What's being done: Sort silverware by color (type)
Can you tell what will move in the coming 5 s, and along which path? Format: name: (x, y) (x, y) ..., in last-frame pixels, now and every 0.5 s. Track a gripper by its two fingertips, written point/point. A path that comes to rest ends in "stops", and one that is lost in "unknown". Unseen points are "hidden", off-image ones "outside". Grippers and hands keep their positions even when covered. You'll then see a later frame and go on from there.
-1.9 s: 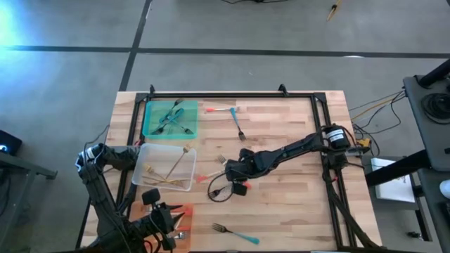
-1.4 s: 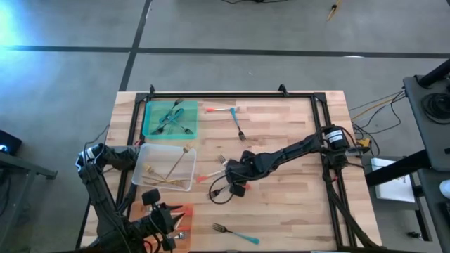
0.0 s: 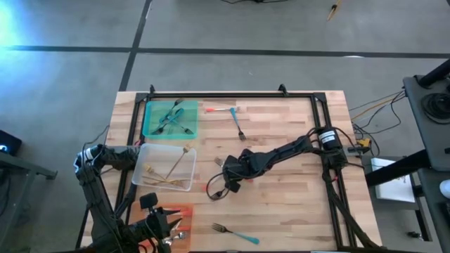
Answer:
pink-handled silver fork: (234, 170) (230, 164) (231, 149) (234, 135) (234, 126) (223, 124) (221, 122) (222, 123) (222, 122) (222, 123) (202, 124)
robot's left gripper: (180, 212)/(182, 217) (183, 201)/(186, 206) (184, 165)/(187, 168) (179, 148)/(181, 151) (201, 150)/(202, 154) (191, 128)/(193, 131) (203, 126)/(206, 131) (210, 120)/(216, 126) (209, 114)/(215, 120) (213, 117)/(214, 117) (210, 114)/(210, 114)
robot's right gripper: (235, 169)/(235, 169) (230, 165)/(230, 165) (230, 149)/(230, 148) (235, 128)/(235, 128) (235, 129)/(235, 128) (217, 122)/(217, 122) (216, 120)/(216, 120) stops

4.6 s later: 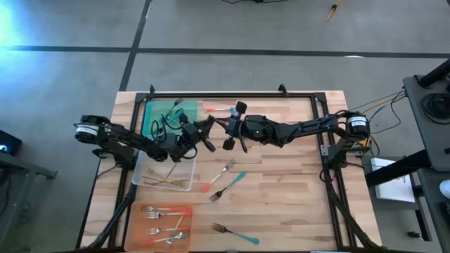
pink-handled silver fork: (221, 123) (198, 124) (176, 166) (154, 212) (160, 217) (165, 222) stops
robot's left gripper: (214, 117)/(214, 117) (206, 111)/(206, 111) (191, 136)/(191, 136) (169, 206)/(169, 206) (161, 220)/(161, 220) (162, 220)/(162, 221) (171, 204)/(171, 209) (185, 184)/(186, 189) stops
robot's right gripper: (216, 119)/(216, 119) (216, 122)/(217, 117) (226, 121)/(227, 116) (227, 116)/(230, 112) (229, 118)/(231, 113) (232, 125)/(234, 120) (229, 135)/(232, 130) (239, 177)/(237, 172) (231, 184)/(229, 179) (227, 187)/(226, 183) (228, 185)/(228, 185)

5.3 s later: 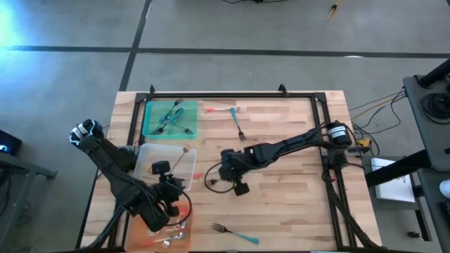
teal-handled dark fork: (229, 176) (205, 137) (193, 119) (178, 120) (175, 121) (172, 121) stops
robot's left gripper: (184, 181)/(185, 186) (181, 173)/(183, 178) (181, 171)/(182, 176) (179, 172)/(181, 177) (179, 172)/(181, 177) (179, 173)/(181, 178) (177, 169)/(178, 175) (167, 154)/(169, 159) (166, 154)/(166, 160) (168, 169)/(167, 175) (179, 170)/(180, 175)
robot's right gripper: (225, 178)/(225, 178) (197, 133)/(197, 133) (184, 117)/(184, 117) (171, 117)/(171, 117) (176, 118)/(176, 117) (177, 119)/(177, 118) (197, 124)/(198, 118) (233, 129)/(235, 125) (235, 126)/(238, 123) (238, 125)/(241, 121) (239, 124)/(239, 123)

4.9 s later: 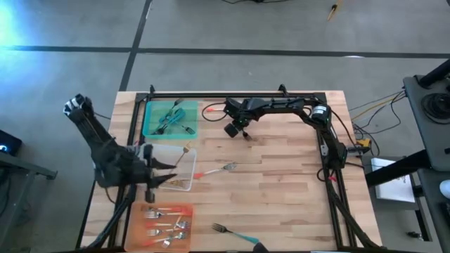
teal-handled dark fork: (239, 125) (222, 118) (189, 113) (178, 120) (173, 121) (168, 122) stops
robot's left gripper: (176, 168)/(176, 174) (181, 174)/(182, 180) (181, 175)/(182, 181) (181, 175)/(182, 181) (181, 175)/(182, 181) (182, 175)/(183, 181) (204, 155)/(206, 160) (217, 139)/(217, 143) (227, 125)/(227, 129) (227, 110)/(229, 119) (223, 105)/(226, 114)
robot's right gripper: (238, 125)/(240, 123) (230, 119)/(230, 119) (185, 110)/(185, 110) (173, 117)/(173, 117) (172, 118)/(173, 117) (185, 120)/(187, 115) (233, 101)/(235, 97) (249, 96)/(252, 91) stops

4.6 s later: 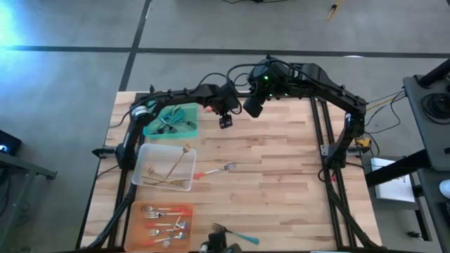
pink-handled silver fork: (223, 110) (223, 110) (223, 110) (223, 110) (223, 111) (223, 112) (219, 121) (210, 158) (219, 201) (229, 205) (229, 205)
robot's left gripper: (226, 110)/(228, 119) (222, 106)/(224, 114) (220, 105)/(221, 112) (218, 106)/(218, 112) (218, 114)/(218, 116) (219, 111)/(219, 111) (217, 120)/(217, 120) (194, 157)/(194, 157) (171, 187)/(171, 187) (186, 194)/(186, 194) (209, 198)/(209, 199)

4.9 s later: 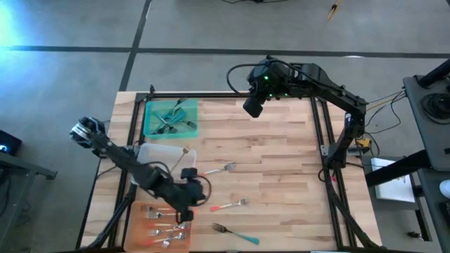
pink-handled silver fork: (229, 205) (229, 205) (229, 205) (230, 205) (230, 206) (226, 206) (223, 207) (188, 209) (164, 216) (166, 221) (170, 221)
robot's left gripper: (205, 198)/(205, 198) (223, 196)/(224, 201) (227, 199)/(227, 210) (226, 199)/(227, 209) (226, 200)/(227, 204) (228, 204)/(228, 204) (221, 207)/(221, 207) (192, 213)/(192, 213) (164, 218)/(164, 218) (179, 206)/(182, 214) (210, 183)/(212, 192)

